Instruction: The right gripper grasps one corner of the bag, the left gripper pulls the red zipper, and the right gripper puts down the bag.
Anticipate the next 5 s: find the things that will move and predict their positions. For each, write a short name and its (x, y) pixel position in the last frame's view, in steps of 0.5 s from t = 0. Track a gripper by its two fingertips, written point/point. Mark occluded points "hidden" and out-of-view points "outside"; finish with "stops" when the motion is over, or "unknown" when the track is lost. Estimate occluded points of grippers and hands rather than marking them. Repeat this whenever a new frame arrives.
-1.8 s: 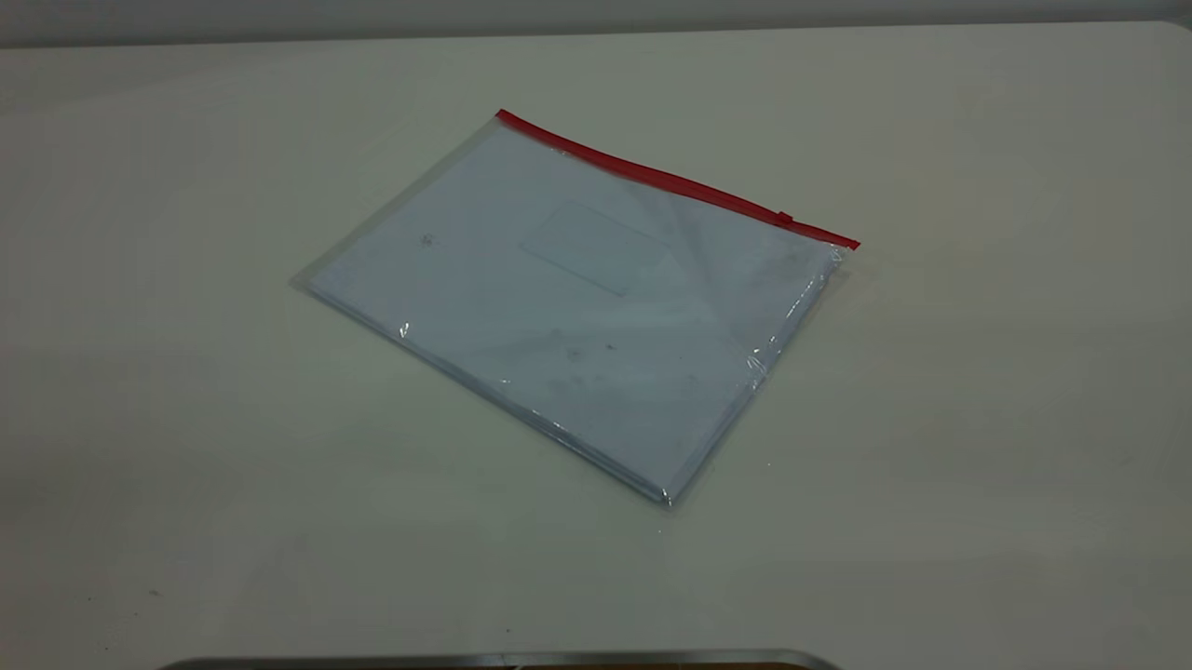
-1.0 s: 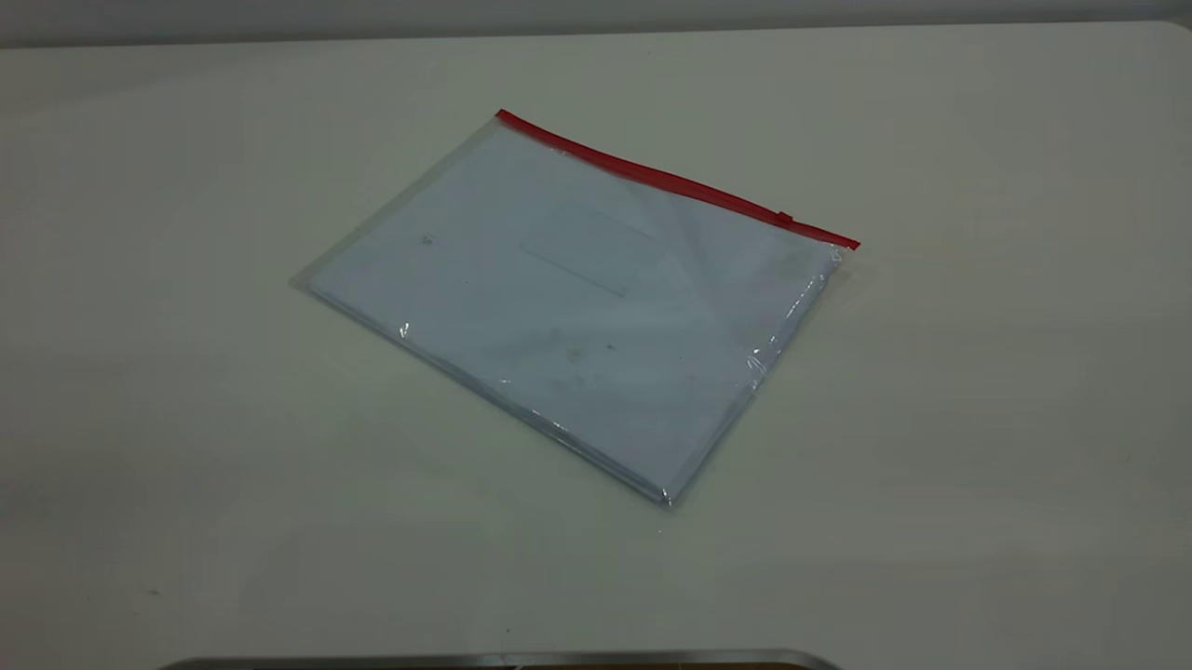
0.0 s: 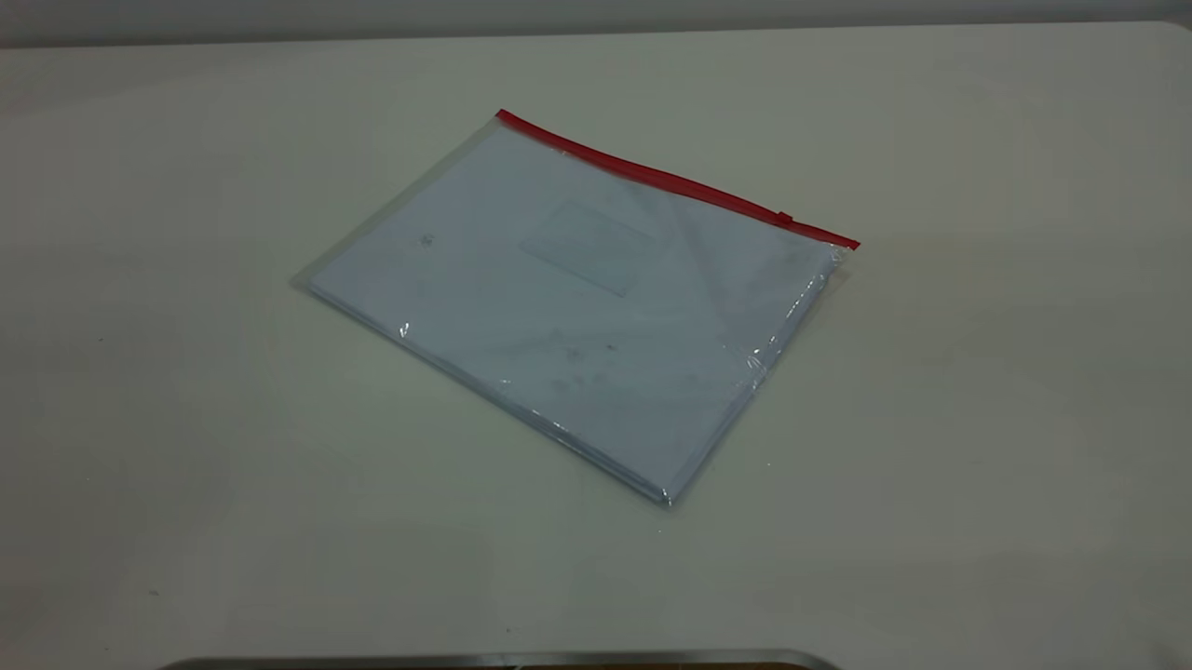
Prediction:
clear document bag with red zipper: (585, 296) (585, 296) (585, 296) (585, 296) (579, 293) (570, 289) (564, 289) (558, 293) (553, 298) (551, 308) (551, 317)
robot's right gripper: outside (1148, 67)/outside (911, 214)/(969, 229) (826, 253)/(870, 265) (778, 236)/(814, 253) (783, 206)/(815, 215) (762, 234)/(789, 245) (738, 204)/(761, 218) (739, 221)/(756, 231) (745, 242)/(747, 243) (748, 269)/(764, 276)

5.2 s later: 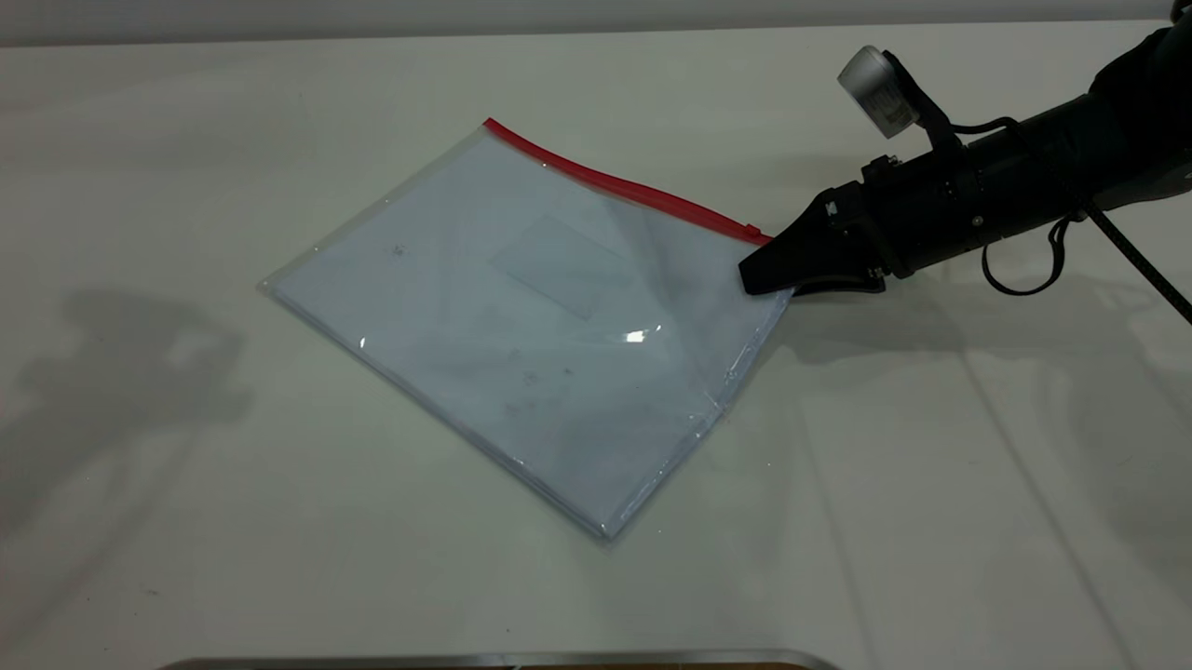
clear document bag with red zipper: (551, 320) (550, 283) (457, 315) (454, 341) (445, 256) (448, 257) (451, 258) (453, 259) stops
robot's left gripper: outside outside outside outside outside (522, 13)/(546, 11) (549, 45)/(572, 46) (563, 53)/(577, 54) (568, 53)/(572, 55) (574, 32)/(584, 36) (579, 40)/(594, 44)
robot's right gripper: (750, 278)/(764, 285) (755, 206)/(756, 206) (633, 251)/(633, 250) (605, 136)/(606, 134) (589, 88)/(591, 86) (592, 90)/(594, 89) (593, 91)/(594, 89) (594, 92)/(595, 91) (595, 93)/(596, 92) (593, 96)/(595, 94) (592, 102)/(593, 101)

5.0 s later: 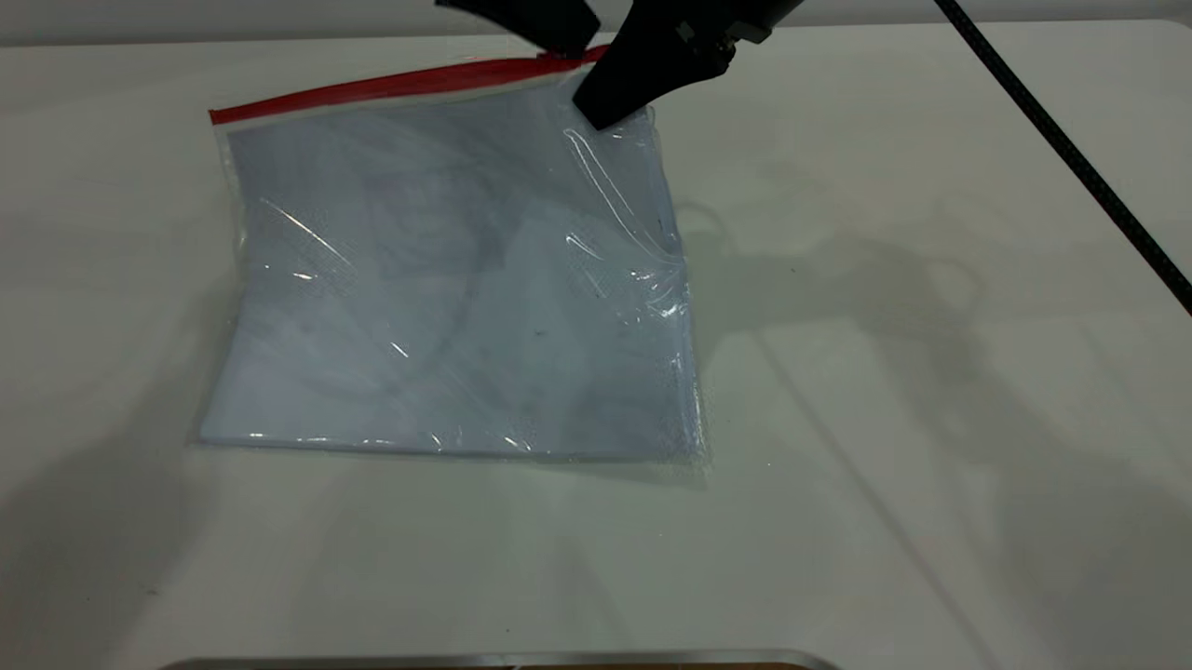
clear document bag with red zipper: (456, 266) (460, 270) (460, 270) (460, 272) (458, 274) (457, 272) (520, 247) (589, 237) (643, 208) (678, 188) (682, 184)
robot's left gripper: (579, 40)/(594, 44) (568, 55)/(580, 54) (561, 57)/(572, 56) (553, 71)/(563, 69) (552, 73)/(557, 73) (551, 76)/(552, 76) (556, 55)/(558, 56) (514, 77)/(517, 79) (486, 82)/(489, 85) (410, 111)/(413, 115) (398, 109)/(404, 115)
robot's right gripper: (592, 102)/(593, 101) (596, 108)/(597, 106) (596, 108)/(597, 106) (595, 108)/(596, 107) (595, 110)/(596, 108) (593, 104)/(595, 102) (663, 50)/(663, 49) (728, 20)/(729, 20) outside outside outside

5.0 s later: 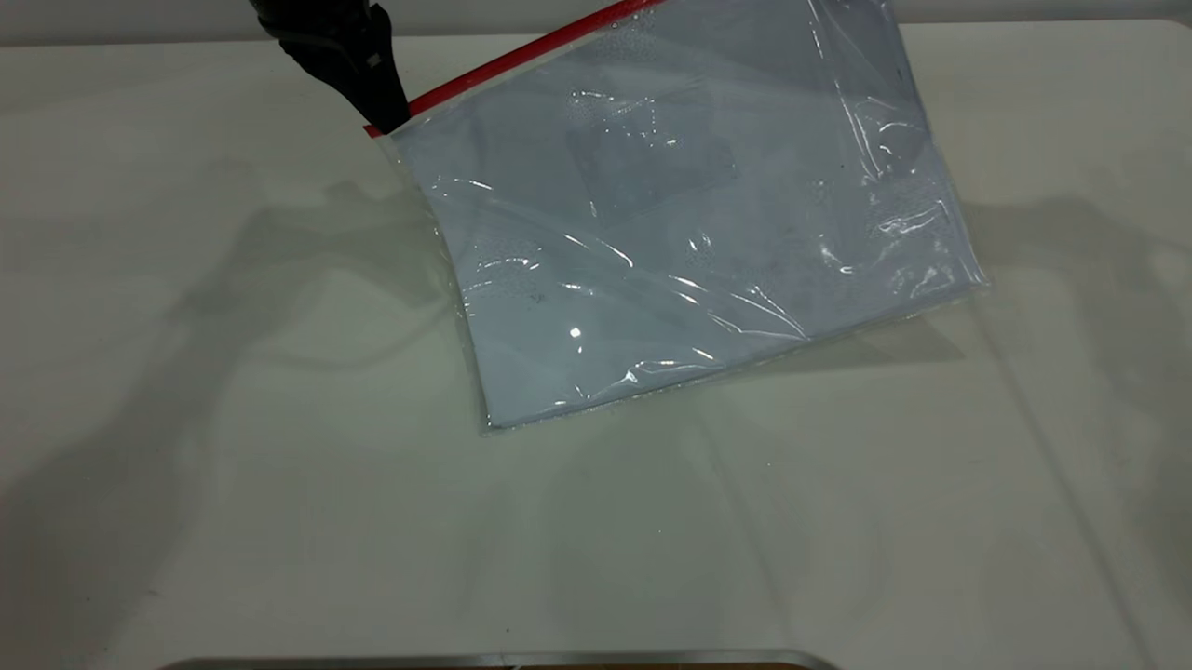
clear document bag with red zipper: (680, 184) (712, 175) (704, 255) stops
robot's left gripper: (395, 112)/(400, 117) outside outside outside stops
robot's right gripper: outside outside (866, 100)/(884, 96) outside outside outside stops

